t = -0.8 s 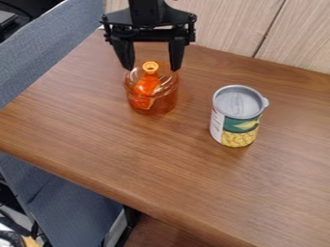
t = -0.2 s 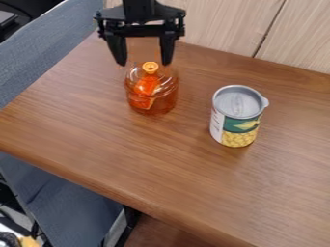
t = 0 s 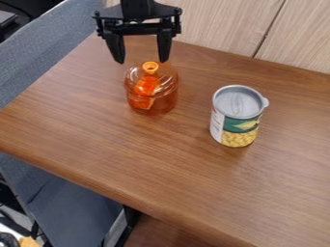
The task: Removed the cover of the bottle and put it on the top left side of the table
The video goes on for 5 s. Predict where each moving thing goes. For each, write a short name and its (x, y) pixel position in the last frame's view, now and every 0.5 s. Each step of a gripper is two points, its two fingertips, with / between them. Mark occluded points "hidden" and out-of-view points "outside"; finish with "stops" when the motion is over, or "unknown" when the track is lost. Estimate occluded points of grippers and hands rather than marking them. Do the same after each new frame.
transparent orange lid: (152, 78) (152, 78) (152, 79) (152, 79) (150, 73) (142, 40) (124, 34) (118, 43) (119, 51) stops
black robot gripper: (121, 63)/(163, 62) (127, 69)/(168, 69) (134, 73)/(168, 73) (140, 73)/(163, 73) (138, 67)/(158, 66) (130, 35)/(151, 32) (115, 29)/(133, 26) (110, 39)/(126, 37) (109, 47)/(127, 45) (104, 49)/(131, 45) (96, 22)/(129, 15)

